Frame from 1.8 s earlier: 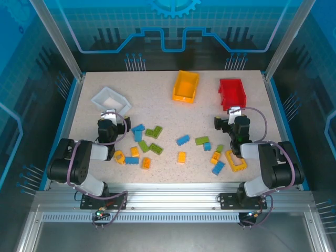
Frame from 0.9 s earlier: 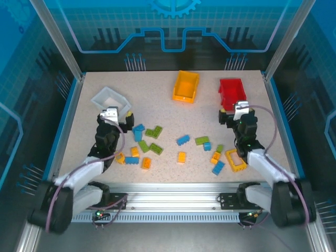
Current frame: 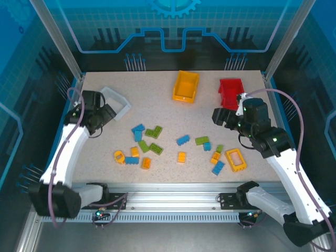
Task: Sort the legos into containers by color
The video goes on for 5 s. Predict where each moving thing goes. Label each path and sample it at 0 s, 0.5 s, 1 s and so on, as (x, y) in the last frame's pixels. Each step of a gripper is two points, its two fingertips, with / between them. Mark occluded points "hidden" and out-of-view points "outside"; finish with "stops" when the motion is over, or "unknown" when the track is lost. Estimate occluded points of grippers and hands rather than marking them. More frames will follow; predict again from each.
white plastic bin: (111, 103) (111, 103) (113, 102) (137, 99) (151, 100) (153, 101) (152, 101) (152, 103) stops
yellow plastic bin: (186, 87) (186, 87) (186, 87) (186, 87) (186, 87) (187, 87) (185, 98) (181, 105) stops
robot's left gripper: (95, 126)/(109, 114) (98, 113)/(107, 105) (105, 110)/(109, 107) (124, 103)/(126, 103) (141, 102)/(142, 102) (142, 103)/(144, 102) (141, 103)/(143, 102) (141, 104)/(142, 104) (140, 105)/(143, 105) (137, 96)/(145, 94) (171, 108)/(181, 108)
robot's right gripper: (216, 112)/(233, 116) (201, 106)/(216, 108) (196, 106)/(211, 107) (201, 95)/(216, 97) (192, 87)/(202, 88) (194, 89)/(199, 90) (196, 102)/(198, 102) (190, 107)/(192, 107) (186, 106)/(192, 106) (211, 88)/(222, 90) (237, 86)/(247, 90)

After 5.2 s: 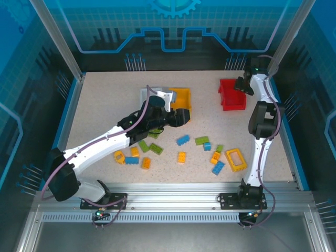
red plastic bin: (233, 94) (224, 100) (216, 106) (212, 108) stops
yellow lego window frame: (236, 160) (236, 160) (236, 160) (236, 160) (236, 160) (236, 160) (236, 160) (235, 163) (233, 132) (211, 101) (209, 106)
robot's left gripper: (179, 112)/(189, 113) (180, 113)/(189, 114) (172, 116)/(182, 117) (168, 122)/(178, 123) (170, 125)/(180, 125) (184, 144)/(194, 146) (183, 146)/(193, 148) (183, 146)/(193, 149) (182, 139)/(192, 140) (181, 115)/(191, 114) (180, 114)/(189, 113)
robot's right gripper: (237, 89)/(246, 92) (240, 91)/(242, 91) (222, 102)/(223, 102) (219, 104)/(221, 104) (216, 104)/(226, 105) (228, 133)/(240, 137) (226, 157)/(235, 161) (229, 156)/(232, 157) (228, 128)/(229, 128) (205, 97)/(206, 97) (205, 103)/(208, 104)

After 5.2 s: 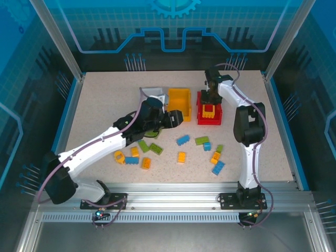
teal rounded lego brick: hidden (138, 136) (138, 136) (138, 136) hidden hidden (154, 104) stops
robot's left gripper: (171, 117)/(181, 116) (136, 129)/(148, 125) (131, 138)/(144, 137) (136, 138)/(142, 137) (138, 123)/(144, 122) (149, 103)/(154, 102) (147, 103)/(157, 102) (153, 106)/(163, 105) (174, 149)/(184, 152) (174, 146)/(184, 148) (152, 124)/(163, 122)
robot's right gripper: (203, 103)/(209, 103) (187, 100)/(198, 99) (158, 152)/(169, 146) (158, 150)/(170, 145) (171, 130)/(183, 127) (174, 110)/(186, 109) (177, 115)/(190, 115) (199, 132)/(212, 134) (217, 144)/(227, 148) (218, 146)/(221, 148) (188, 114)/(192, 114)

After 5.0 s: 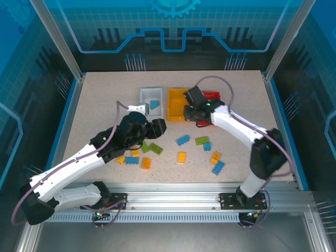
blue lego brick: hidden hidden (138, 129) (138, 129) (138, 129) (135, 128) (136, 117) (146, 98) hidden hidden (153, 111)
robot's left gripper: (152, 124)/(164, 123) (138, 125)/(150, 121) (124, 130)/(137, 124) (129, 137)/(133, 125) (137, 135)/(134, 123) (138, 132)/(136, 127) (129, 122)/(129, 117) (144, 97)/(148, 94) (146, 102)/(151, 101) (147, 103)/(156, 101) (170, 121)/(182, 122)
robot's right gripper: (189, 114)/(192, 115) (175, 108)/(181, 108) (172, 105)/(181, 105) (165, 128)/(175, 125) (163, 128)/(174, 125) (164, 130)/(174, 126) (170, 123)/(180, 121) (174, 114)/(183, 113) (172, 114)/(183, 113) (181, 118)/(193, 118) (211, 147)/(223, 151)

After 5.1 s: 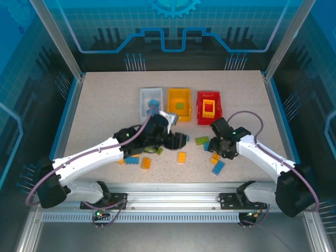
yellow stepped lego brick: (215, 157) (215, 157) (214, 148) (211, 112) hidden hidden hidden hidden (207, 111) stops
blue lego brick: (132, 160) hidden hidden (132, 160) (132, 160) (132, 160) (132, 160) (132, 159) (132, 159) (140, 133) (148, 107)
robot's left gripper: (174, 136)/(185, 138) (174, 151)/(185, 155) (174, 148)/(184, 152) (172, 129)/(184, 132) (173, 121)/(185, 123) (153, 128)/(164, 127) (123, 157)/(132, 150) (126, 166)/(130, 156) (130, 162)/(131, 158) (129, 141)/(131, 137) (148, 99)/(151, 97)
robot's right gripper: (213, 149)/(225, 153) (211, 154)/(221, 159) (213, 150)/(218, 153) (208, 104)/(213, 106) (208, 103)/(215, 104) (207, 92)/(217, 94) (169, 139)/(179, 133) (156, 157)/(164, 148) (156, 156)/(164, 148) (165, 133)/(174, 129) (164, 112)/(175, 110)

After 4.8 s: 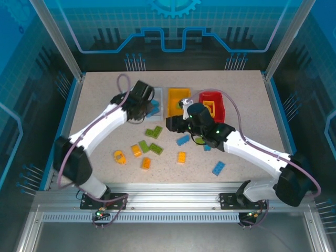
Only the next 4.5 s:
long green lego brick: (202, 141) (202, 141) (202, 141) (202, 141) (202, 141) (202, 141) (200, 140) (199, 141) (200, 143) (191, 121)
small teal lego brick: (207, 146) (207, 146) (207, 146) (207, 146) (207, 146) (207, 146) (204, 149) (202, 151) stops
robot's left gripper: (143, 111)/(146, 109) (148, 97)/(151, 96) (145, 99)/(151, 98) (148, 96)/(156, 95) (162, 129)/(172, 129) (161, 125)/(171, 126) (161, 127)/(171, 127) (160, 128)/(170, 128) stops
robot's right gripper: (168, 119)/(177, 117) (162, 107)/(172, 105) (181, 122)/(192, 122) (197, 126)/(207, 130) (203, 129)/(213, 134) (201, 134)/(211, 141) (197, 136)/(205, 145) (197, 136)/(204, 146) (200, 140)/(204, 144) (188, 117)/(193, 119)

